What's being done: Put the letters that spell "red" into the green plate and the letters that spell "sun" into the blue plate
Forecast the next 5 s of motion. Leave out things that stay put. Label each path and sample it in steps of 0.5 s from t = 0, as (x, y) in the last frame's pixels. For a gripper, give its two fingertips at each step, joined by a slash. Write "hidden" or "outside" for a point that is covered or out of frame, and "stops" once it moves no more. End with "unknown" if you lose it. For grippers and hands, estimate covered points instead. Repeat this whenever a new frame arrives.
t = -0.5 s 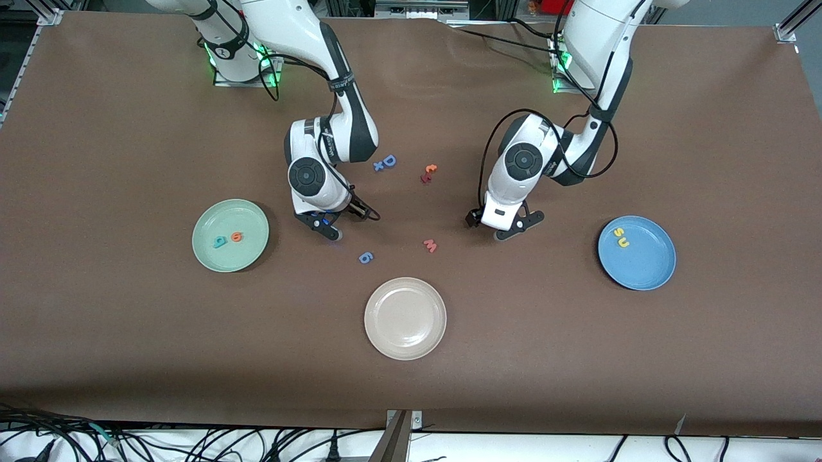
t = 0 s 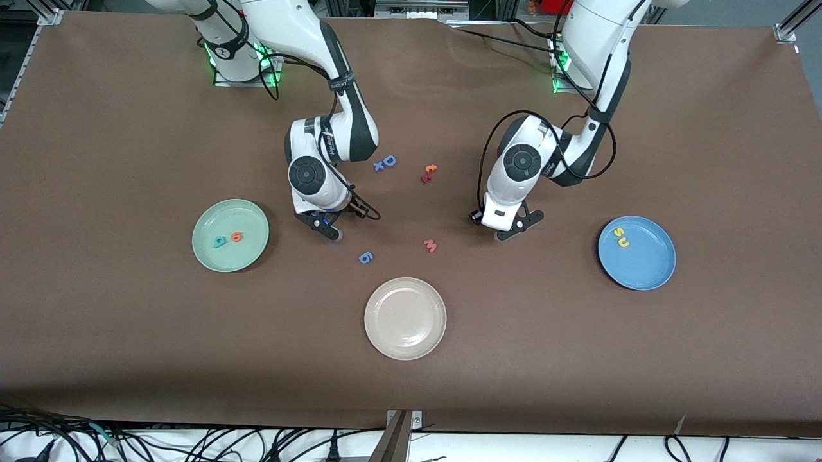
robot's left gripper: (482, 221)/(495, 214) (484, 220)/(492, 216) (484, 220)/(492, 216) (493, 227)/(501, 223) (524, 241)/(533, 239) (570, 246)/(580, 245) (610, 247)/(620, 248) (633, 251)/(652, 254) (632, 257)/(669, 263) (648, 261)/(688, 269) (657, 256)/(700, 263)
robot's right gripper: (350, 205)/(356, 209) (352, 206)/(354, 208) (350, 207)/(353, 209) (305, 204)/(308, 206) (229, 218)/(232, 219) (248, 226)/(252, 226) (240, 227)/(253, 229) (189, 222)/(227, 230) (127, 223)/(173, 232) (100, 222)/(144, 234) (93, 229)/(131, 240)

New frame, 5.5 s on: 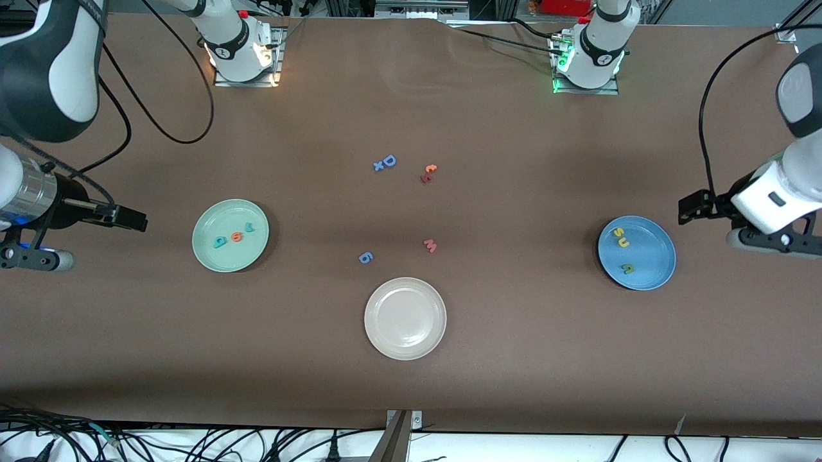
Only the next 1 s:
robot's left gripper: (681, 219)/(731, 226) (675, 177)/(728, 184) (687, 154)/(741, 160)
robot's right gripper: (94, 218)/(143, 226) (63, 203)/(112, 211) (70, 209)/(119, 216)

